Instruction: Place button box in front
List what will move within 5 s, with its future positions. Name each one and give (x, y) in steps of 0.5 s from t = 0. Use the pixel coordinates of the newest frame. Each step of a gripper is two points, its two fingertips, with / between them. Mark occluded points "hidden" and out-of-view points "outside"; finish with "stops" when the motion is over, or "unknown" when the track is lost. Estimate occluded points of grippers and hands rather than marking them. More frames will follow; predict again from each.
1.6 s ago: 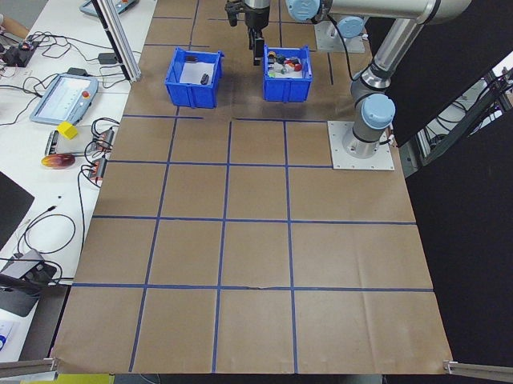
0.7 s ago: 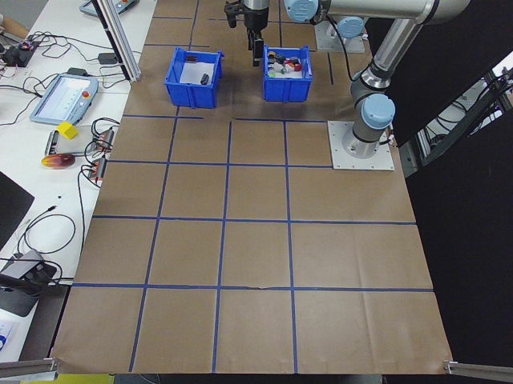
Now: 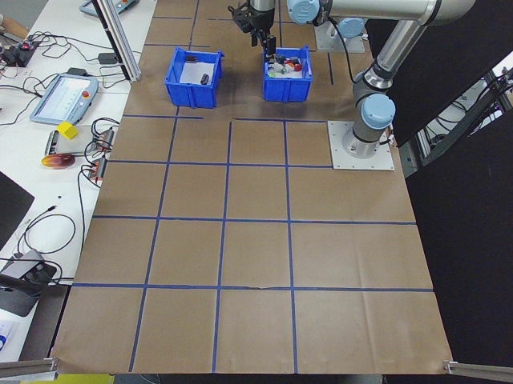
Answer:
blue bin of colored buttons: (287, 74) (287, 74) (287, 74) (287, 74) (287, 74) (287, 74) (285, 73) (276, 68) (248, 67) (221, 66) (196, 65)
blue bin with white liner: (194, 78) (194, 78) (194, 78) (194, 78) (194, 78) (194, 77) (189, 69) (176, 38) (189, 26) (202, 14) (215, 4)
left gripper: outside outside (200, 27)/(221, 31) (204, 52)/(225, 55) (208, 72)/(228, 74) (212, 70)/(223, 72) (211, 60)/(216, 61) (197, 30)/(202, 30) outside outside outside
right gripper: (270, 61)/(254, 46) (286, 54)/(266, 45) (302, 49)/(278, 45) (313, 56)/(289, 54) (321, 63)/(300, 61) (315, 64)/(303, 63) (310, 64)/(305, 63) (303, 60)/(298, 59) (276, 59)/(271, 59) (249, 59)/(244, 58) (224, 58)/(219, 58)

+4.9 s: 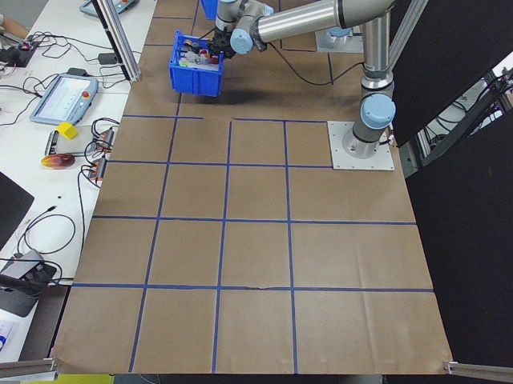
blue bin with white liner: (213, 4) (229, 4) (245, 3) (249, 6) (253, 9) (257, 12) (264, 22) (271, 33) (274, 48) (277, 60) (279, 66)
left gripper: outside outside outside outside outside outside outside (287, 22)/(292, 22) (293, 39)/(298, 39) (296, 49)/(301, 49) (297, 54)/(302, 54)
right gripper: (224, 58)/(220, 58) (223, 58)/(218, 57) (222, 58)/(217, 57) (228, 57)/(218, 54) (234, 56)/(219, 51) (241, 56)/(221, 48) (244, 55)/(234, 43) (247, 55)/(245, 40) (246, 57)/(245, 42) (246, 60)/(247, 44) (246, 62)/(249, 46)

